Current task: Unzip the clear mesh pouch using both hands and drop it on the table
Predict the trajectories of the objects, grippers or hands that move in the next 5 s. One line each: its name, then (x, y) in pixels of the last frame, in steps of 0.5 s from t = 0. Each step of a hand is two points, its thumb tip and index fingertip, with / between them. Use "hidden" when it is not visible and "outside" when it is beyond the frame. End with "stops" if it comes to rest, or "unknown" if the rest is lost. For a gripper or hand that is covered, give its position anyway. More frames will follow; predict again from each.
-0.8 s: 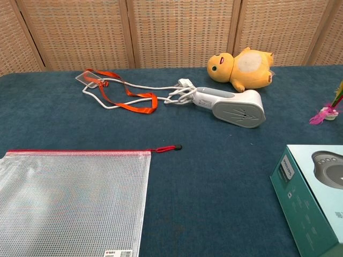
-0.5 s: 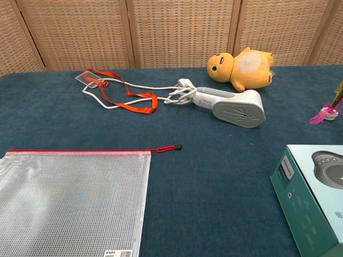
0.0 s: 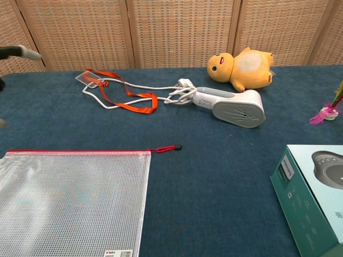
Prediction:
clear mesh pouch with red zipper: (64, 204) (64, 204) (64, 204) (64, 204) (64, 204) (64, 204) (64, 204) (96, 186) (129, 167) (153, 155) (163, 153)
left robot hand: (5, 124)/(40, 57) (125, 129)/(146, 102) (155, 133)/(163, 126) (164, 148)/(171, 142) (168, 153)/(175, 147) (167, 153)/(170, 150) (167, 143)/(169, 141) (171, 93)/(174, 89) (180, 51)/(183, 46) (195, 34)/(196, 29) (206, 35)/(207, 30)
right robot hand: outside outside outside outside outside outside outside outside outside (247, 86)/(228, 69) (208, 96)/(202, 79)

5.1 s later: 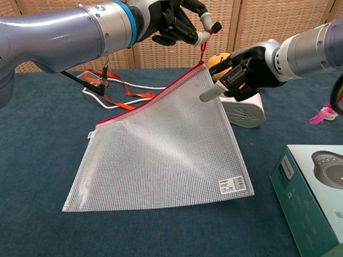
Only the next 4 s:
clear mesh pouch with red zipper: (165, 153) (167, 152) (170, 149) (175, 138) (197, 126) (208, 101) (212, 88) (203, 99) (168, 141)
left robot hand: (208, 35)/(210, 30) (211, 32)/(212, 27) (208, 33)/(209, 28) (187, 43)/(188, 38) (166, 55)/(168, 51) (137, 64)/(139, 60) (108, 69)/(110, 65) (95, 72)/(98, 62) (86, 69)/(93, 38)
right robot hand: (202, 98)/(198, 81) (193, 88)/(195, 74) (197, 79)/(200, 75) (199, 65)/(202, 62) (204, 47)/(208, 45) (227, 20)/(231, 19) (250, 16)/(254, 14) (261, 28)/(266, 21) (268, 44)/(277, 18)

